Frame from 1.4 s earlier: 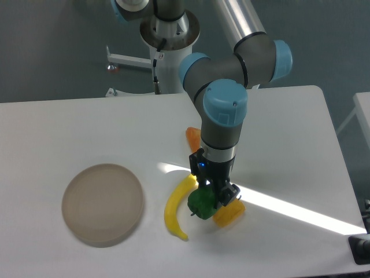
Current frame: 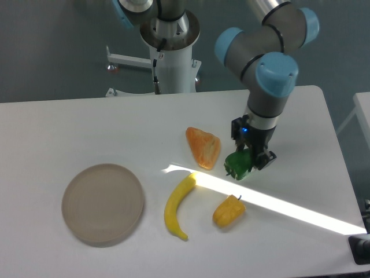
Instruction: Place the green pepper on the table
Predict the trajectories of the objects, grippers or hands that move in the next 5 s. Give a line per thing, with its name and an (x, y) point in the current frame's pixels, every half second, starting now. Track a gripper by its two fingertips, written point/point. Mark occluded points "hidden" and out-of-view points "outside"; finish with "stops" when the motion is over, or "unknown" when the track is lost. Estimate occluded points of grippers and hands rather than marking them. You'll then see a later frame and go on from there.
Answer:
green pepper: (238, 164) (264, 153) (274, 150) (270, 153) (265, 153) stops
gripper: (250, 166)/(242, 157) (275, 153)/(269, 144) (285, 151)/(279, 142) (277, 156)/(270, 148) (273, 155)/(265, 148) (273, 156)/(265, 148) (273, 156)/(265, 148) (283, 159)/(262, 139) (287, 156)/(262, 137) (263, 162)/(238, 142) (249, 180)/(223, 160)

